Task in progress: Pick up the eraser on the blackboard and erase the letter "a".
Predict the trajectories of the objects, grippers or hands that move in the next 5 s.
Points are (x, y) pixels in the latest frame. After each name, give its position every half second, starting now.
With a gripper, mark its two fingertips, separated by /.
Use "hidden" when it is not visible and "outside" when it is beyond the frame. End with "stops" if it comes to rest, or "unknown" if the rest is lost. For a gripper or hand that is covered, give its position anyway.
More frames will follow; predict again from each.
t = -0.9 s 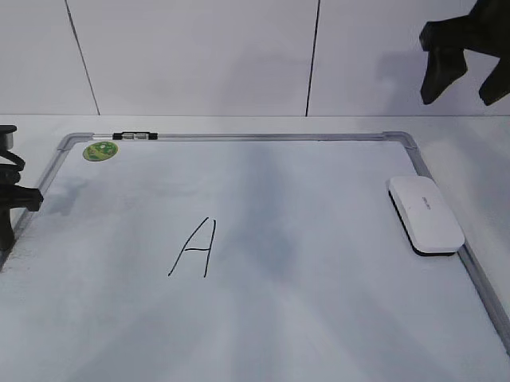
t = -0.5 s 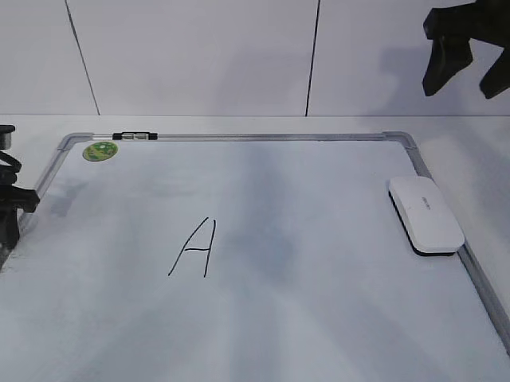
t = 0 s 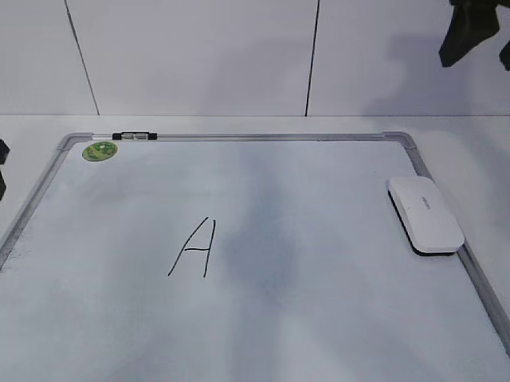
robot's left gripper: outside/(36, 168) outside outside outside outside outside outside outside outside outside outside
robot's right gripper: (444, 61)/(501, 63) outside outside outside outside outside outside outside outside outside outside

